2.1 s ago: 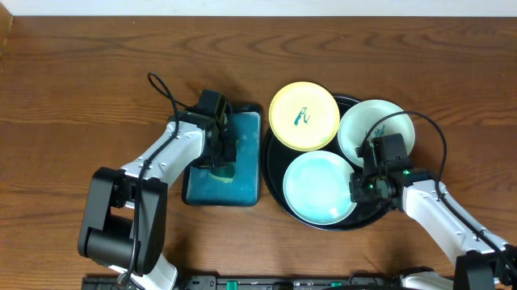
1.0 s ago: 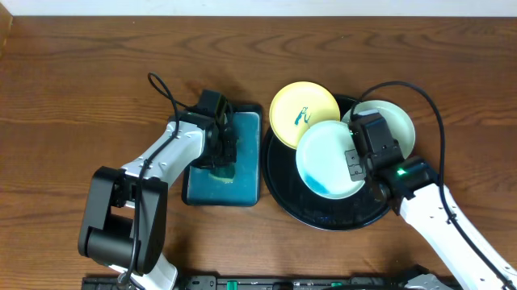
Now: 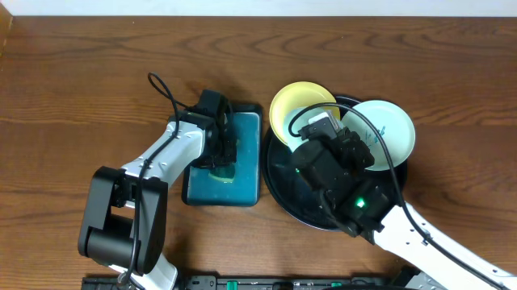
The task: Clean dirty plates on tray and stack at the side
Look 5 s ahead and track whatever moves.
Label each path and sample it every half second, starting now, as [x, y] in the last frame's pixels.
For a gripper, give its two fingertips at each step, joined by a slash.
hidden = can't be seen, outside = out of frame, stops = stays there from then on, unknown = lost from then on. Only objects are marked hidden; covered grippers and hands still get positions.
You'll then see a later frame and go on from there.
pale green plate: [322, 143] [330, 134] [326, 132] [349, 124] [370, 120] [370, 120] [366, 123] [433, 116] [474, 139] [469, 141] [459, 131]
robot's right gripper: [348, 129]/[348, 129] [360, 124]/[360, 124] [356, 125]/[356, 125] [377, 122]/[377, 122] [395, 122]/[395, 122] [391, 120]/[391, 120] [395, 124]/[395, 124] [469, 143]/[469, 143] [501, 175]/[501, 175] [495, 174]/[495, 174] [485, 160]/[485, 160]

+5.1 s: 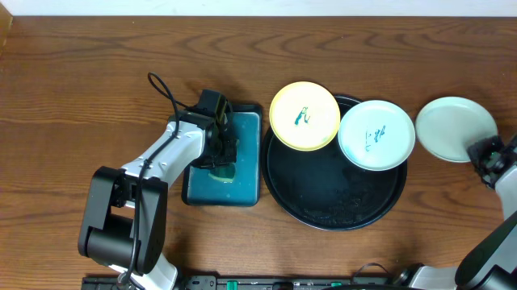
pale green plate: [376, 135] [376, 135] [376, 135] [376, 132] [366, 139] [343, 160] [329, 175] [329, 183] [329, 187] stops
robot's right gripper: [481, 153]/[483, 156] [434, 130]/[445, 138] [410, 128]/[422, 134] [407, 138]/[407, 138] [396, 157]/[396, 157] [373, 175]/[373, 175] [364, 182]/[364, 182] [364, 193]/[364, 193] [366, 202]/[366, 202] [366, 195]/[366, 195] [366, 194]/[366, 194]

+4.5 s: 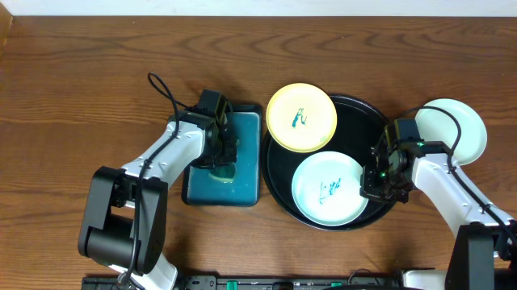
green and yellow sponge: [224, 161] [223, 158] [223, 150] [223, 140] [223, 136] [222, 133] stops
robot's left gripper: [222, 162]/[225, 161] [222, 162]/[224, 162] [220, 143]/[222, 143] [223, 142]/[224, 142] [222, 134]/[223, 134] [217, 135]/[218, 135] stops

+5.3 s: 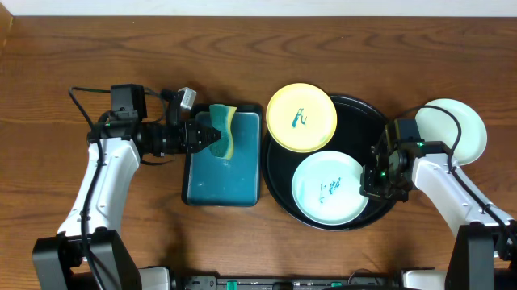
green and yellow sponge: [222, 131] [223, 139] [228, 146] [235, 153] [278, 162] [323, 171] [324, 182] [320, 179] [333, 170] [329, 180] [314, 177]
robot's left gripper: [218, 135]/[219, 135] [218, 143]/[220, 143] [221, 146]/[223, 146] [224, 153]/[226, 153] [280, 147]/[281, 148] [330, 179]/[332, 180] [324, 189]/[325, 190] [308, 184]/[310, 185] [336, 170]/[338, 171] [321, 185]/[323, 186] [315, 168]/[316, 168]

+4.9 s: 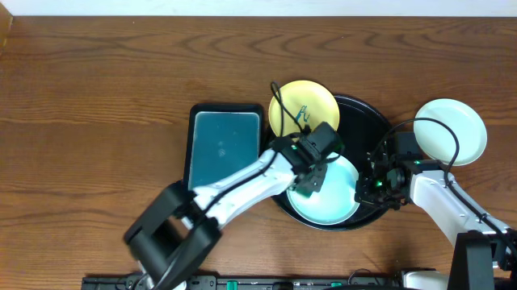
green and yellow sponge: [313, 176] [318, 181] [313, 176] [280, 151] [232, 143] [229, 157] [227, 154] [224, 148] [224, 156] stops
robot's left gripper: [306, 176]/[308, 177] [323, 177]/[325, 178] [307, 186]/[309, 187] [276, 151]/[278, 152] [231, 145]/[233, 145] [227, 157]/[229, 157] [225, 156]/[227, 155] [221, 145]/[223, 145] [222, 158]/[224, 157] [218, 159]/[229, 158] [223, 158]/[225, 158]

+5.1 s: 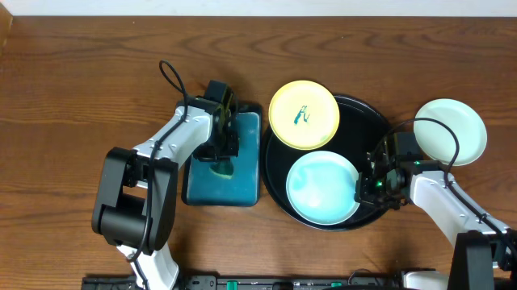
pale green plate: [323, 188] [323, 188] [327, 186] [345, 176] [363, 173] [378, 159] [378, 146] [368, 138] [357, 139] [349, 139] [350, 135]
robot's right gripper: [358, 197]/[358, 197] [357, 197]/[358, 197] [358, 198]/[358, 198] [381, 181]/[381, 181] [400, 178]/[400, 178] [419, 165]/[419, 165] [420, 147]/[420, 147] [399, 128]/[399, 128] [368, 127]/[368, 127] [366, 123]/[366, 123] [366, 121]/[366, 121]

